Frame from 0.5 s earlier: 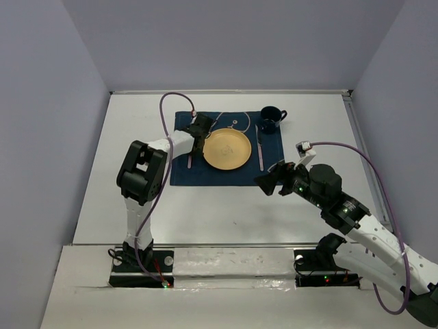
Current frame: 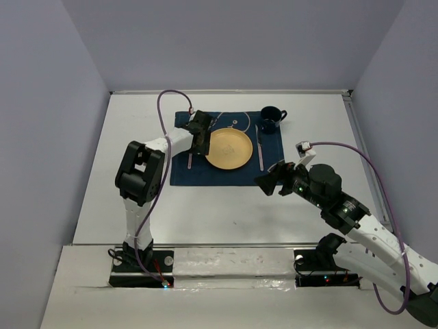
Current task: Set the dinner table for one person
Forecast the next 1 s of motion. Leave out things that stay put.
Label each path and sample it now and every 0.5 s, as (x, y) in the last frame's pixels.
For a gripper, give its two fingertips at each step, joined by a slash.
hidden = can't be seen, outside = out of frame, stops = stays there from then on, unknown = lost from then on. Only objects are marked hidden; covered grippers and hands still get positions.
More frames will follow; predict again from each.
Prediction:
robot's left gripper: (180, 150)/(199, 153) (168, 111)/(194, 109) (148, 134)/(174, 134)
robot's right gripper: (254, 178)/(271, 174) (260, 168)/(278, 165) (285, 157)/(303, 152)

